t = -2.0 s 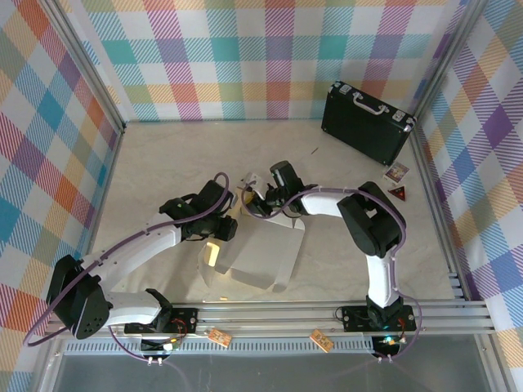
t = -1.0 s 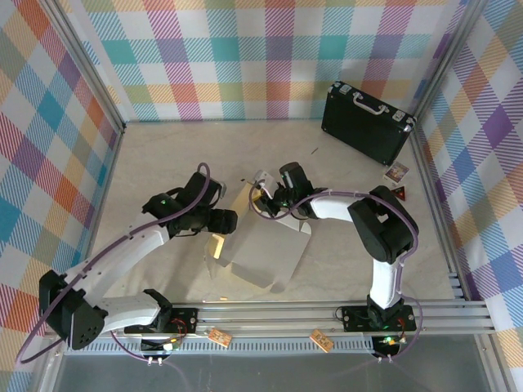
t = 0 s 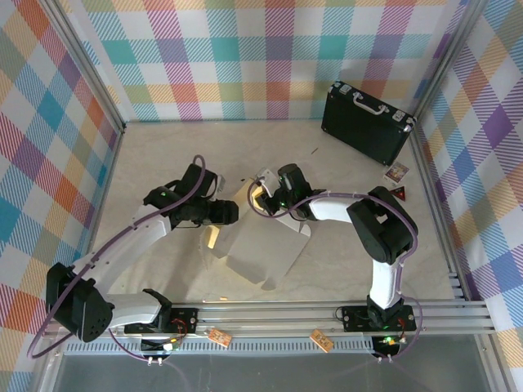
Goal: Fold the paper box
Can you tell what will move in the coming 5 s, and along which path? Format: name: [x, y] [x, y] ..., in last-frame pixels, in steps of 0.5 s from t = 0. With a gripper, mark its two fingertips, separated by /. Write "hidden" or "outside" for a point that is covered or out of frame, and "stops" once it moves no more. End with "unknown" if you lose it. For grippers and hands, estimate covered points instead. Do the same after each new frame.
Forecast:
yellow and white paper box: [255, 235] [262, 234] [266, 232] [266, 230] [266, 229] [266, 229] [266, 229] [267, 230] [270, 231] [273, 232] [274, 230]
robot's left gripper: [216, 215]/[234, 214] [180, 209]/[203, 203] [184, 213]/[206, 208] [179, 230]/[200, 222] [180, 227]/[200, 219] [181, 222]/[201, 216] [180, 221]/[200, 215] [181, 224]/[201, 219] [180, 225]/[200, 220] [179, 223]/[199, 218] [198, 215]/[214, 214]
robot's right gripper: [257, 198]/[258, 197] [274, 195]/[275, 194] [275, 198]/[281, 194] [283, 193]/[284, 192] [282, 191]/[292, 184] [289, 199]/[300, 186] [294, 181]/[291, 150] [290, 194]/[281, 171] [288, 198]/[281, 183] [294, 198]/[290, 187] [302, 197]/[300, 185]

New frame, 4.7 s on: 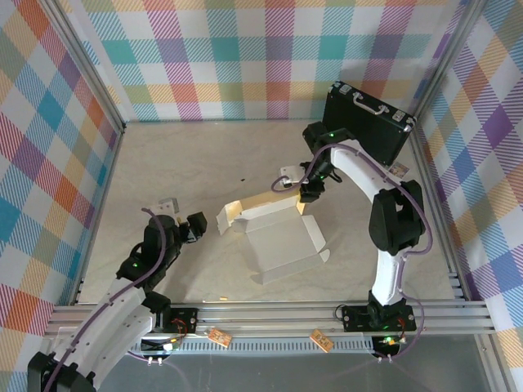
yellow and white paper box: [274, 232] [275, 229] [275, 225] [274, 225] [276, 226] [280, 226] [280, 224] [279, 223] [272, 223] [267, 224] [263, 227]
robot's left gripper: [180, 219]/[199, 214] [209, 216]/[224, 217] [224, 212]/[237, 217] [167, 199]/[192, 191] [211, 200]/[222, 199] [225, 212]/[235, 212] [233, 212]/[244, 214] [239, 203]/[250, 208] [237, 198]/[243, 200] [236, 194]/[237, 195] [236, 193]/[237, 193]

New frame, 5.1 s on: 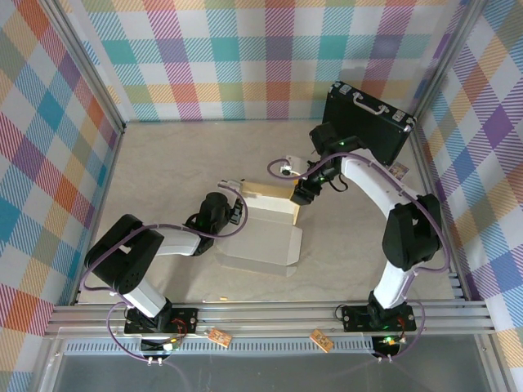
yellow and white paper box: [262, 228] [262, 229] [261, 231] [257, 233] [253, 229] [251, 229] [254, 231] [253, 234] [251, 232] [246, 229] [252, 220]
robot's left gripper: [236, 195]/[237, 196] [237, 195]/[239, 196] [242, 193]/[243, 194] [244, 194]/[245, 195] [243, 191]/[244, 192] [238, 193]/[241, 194] [235, 191]/[240, 194] [239, 194]/[240, 195] [241, 191]/[242, 192] [237, 189]/[243, 193] [213, 169]/[241, 176]
robot's right gripper: [292, 200]/[295, 185] [291, 180]/[307, 157] [302, 208]/[320, 196] [290, 235]/[304, 214] [286, 231]/[300, 212] [284, 225]/[295, 209] [284, 222]/[296, 204] [278, 216]/[291, 195] [277, 216]/[285, 199] [279, 217]/[286, 206] [281, 207]/[291, 201]

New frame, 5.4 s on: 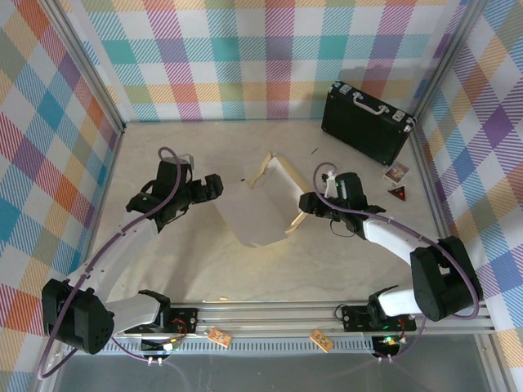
yellow and white paper box: [263, 202] [244, 212] [242, 213] [249, 211] [269, 209] [274, 204] [267, 201] [267, 202] [267, 206] [267, 210] [263, 211]
robot's left gripper: [188, 190]/[216, 183] [183, 201]/[211, 193] [183, 224]/[210, 214] [180, 232]/[206, 220] [181, 232]/[207, 220] [176, 230]/[203, 218] [197, 236]/[215, 227] [224, 243]/[242, 236] [230, 234]/[248, 228] [228, 234]/[247, 229] [216, 221]/[238, 213]
robot's right gripper: [300, 201]/[310, 203] [278, 228]/[292, 236] [286, 212]/[306, 210] [253, 199]/[275, 193] [296, 224]/[316, 227] [269, 244]/[289, 248] [313, 195]/[324, 197] [301, 182]/[309, 184] [288, 203]/[294, 204] [288, 206]/[295, 206] [291, 206]/[295, 205]

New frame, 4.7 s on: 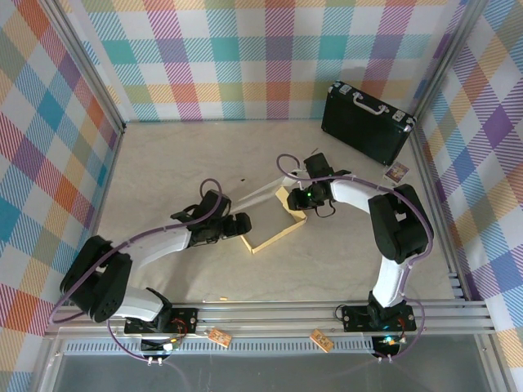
yellow and white paper box: [266, 212] [262, 210] [259, 210] [256, 209] [254, 209] [255, 206] [256, 202] stops
robot's left gripper: [222, 231]/[245, 225] [210, 218]/[233, 209] [206, 210]/[231, 200] [199, 194]/[227, 189] [210, 185]/[233, 189] [221, 181]/[221, 181] stops
robot's right gripper: [290, 206]/[295, 205] [289, 206]/[294, 204] [286, 204]/[292, 202] [283, 204]/[288, 201] [283, 202]/[287, 200] [285, 198]/[288, 196] [282, 195]/[285, 194] [283, 193]/[283, 192] [280, 199]/[283, 195] [282, 196]/[283, 194] [280, 200]/[283, 197]

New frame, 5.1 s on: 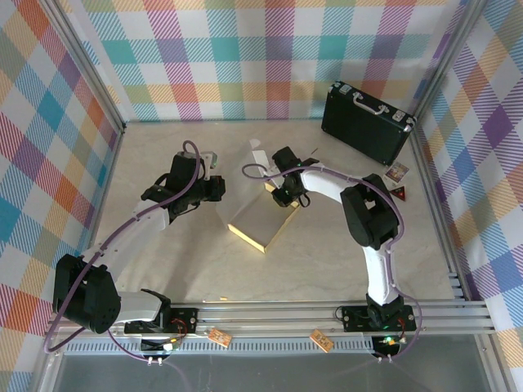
yellow and white paper box: [257, 201] [260, 198] [261, 197] [265, 201] [267, 204] [269, 205] [271, 209] [269, 211] [268, 213] [269, 211] [271, 209]
robot's left gripper: [222, 185]/[222, 185] [223, 186]/[223, 186] [227, 181]/[227, 181] [238, 189]/[238, 190] [242, 186]/[243, 187] [241, 183]/[241, 183] [244, 189]/[244, 190] stops
robot's right gripper: [279, 201]/[283, 198] [274, 199]/[289, 190] [293, 185]/[317, 180] [288, 196]/[306, 188] [291, 205]/[301, 201] [289, 199]/[306, 194] [316, 206]/[333, 209] [307, 207]/[316, 211] [295, 208]/[299, 210] [292, 210]/[299, 209] [297, 206]/[301, 205]

